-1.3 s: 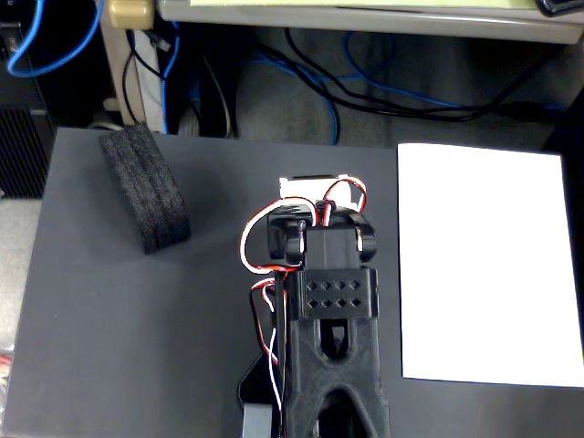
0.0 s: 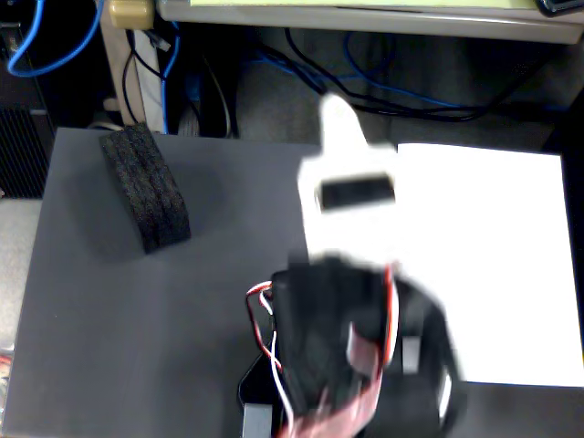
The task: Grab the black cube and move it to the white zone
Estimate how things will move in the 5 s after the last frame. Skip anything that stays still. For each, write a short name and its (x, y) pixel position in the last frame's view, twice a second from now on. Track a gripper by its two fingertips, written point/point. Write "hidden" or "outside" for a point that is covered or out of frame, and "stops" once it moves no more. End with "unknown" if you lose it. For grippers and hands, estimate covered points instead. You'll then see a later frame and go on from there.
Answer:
black foam block: (146, 188) (146, 188) (146, 188) (146, 188) (146, 188) (146, 188) (148, 187) (148, 166) (300, 86) (432, 37) (482, 107)
white robot gripper: (330, 95)/(336, 101) (227, 116)/(266, 114) (124, 136)/(195, 127) (66, 157)/(165, 139) (71, 172)/(187, 148) (82, 204)/(195, 178) (105, 238)/(203, 211) (140, 222)/(195, 200) (285, 106)/(329, 116) (409, 27)/(441, 63) (447, 95)/(472, 136)

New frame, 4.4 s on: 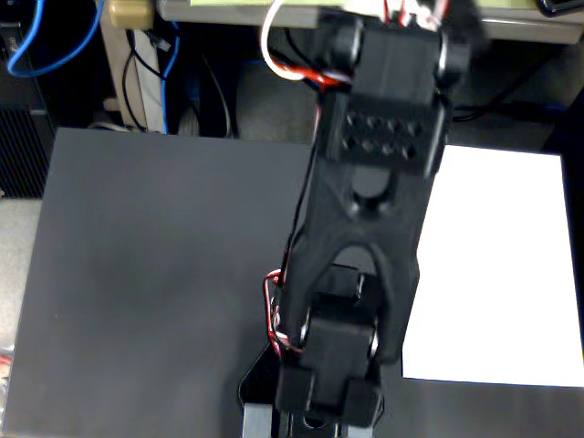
black foam block: (422, 23) (472, 93) (522, 164) (536, 209) (511, 216) stops
white robot gripper: (401, 14)/(435, 48) (439, 81)/(466, 122) (477, 149)/(496, 195) (484, 194)/(497, 243) (451, 189)/(471, 249) (442, 166)/(469, 248) (401, 143)/(414, 189) (363, 115)/(363, 123) (371, 105)/(370, 114) (348, 195)/(347, 205) (343, 228)/(342, 237)

